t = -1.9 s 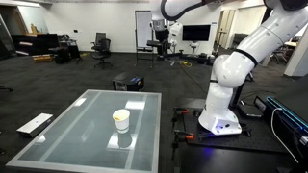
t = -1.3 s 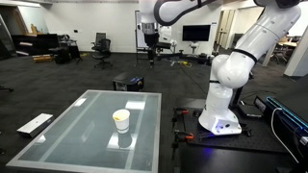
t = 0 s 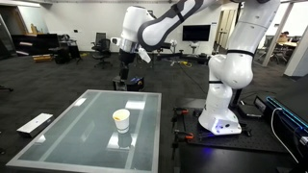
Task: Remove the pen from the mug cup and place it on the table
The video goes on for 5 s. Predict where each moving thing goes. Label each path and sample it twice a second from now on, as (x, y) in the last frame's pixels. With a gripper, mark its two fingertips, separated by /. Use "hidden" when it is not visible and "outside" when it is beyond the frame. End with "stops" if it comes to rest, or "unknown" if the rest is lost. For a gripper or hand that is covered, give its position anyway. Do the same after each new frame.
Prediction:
gripper: (120, 76)/(121, 84) (120, 87)/(122, 95) (121, 93)/(124, 100) (120, 93)/(125, 102) (119, 98)/(124, 106) (120, 105)/(123, 110) (118, 109)/(121, 113) (117, 113)/(119, 116) (117, 115)/(119, 119) (115, 118)/(118, 121) (115, 120)/(116, 121)

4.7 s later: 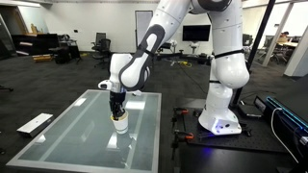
yellow pen: (118, 122) (118, 120) (118, 116) (115, 107) (110, 95) (107, 89) (104, 89) (100, 89) (95, 90) (96, 97) (99, 105)
gripper: (115, 120)/(116, 121) (115, 119)/(116, 120) (114, 114)/(115, 115) (112, 105)/(113, 107) (107, 93)/(109, 95) (105, 88)/(106, 89) (105, 89)/(106, 91) (97, 87)/(98, 88) (92, 88)/(93, 89) (91, 95)/(92, 96) (96, 105)/(97, 106)

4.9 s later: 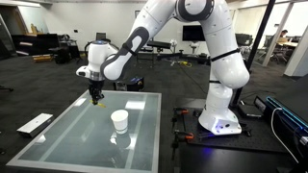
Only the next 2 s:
yellow pen: (98, 104) (102, 108) (105, 111) (106, 114) (106, 115)
gripper: (94, 103)/(95, 104) (99, 108)/(100, 109) (101, 110)/(103, 112) (97, 106)/(103, 112) (92, 93)/(99, 102)

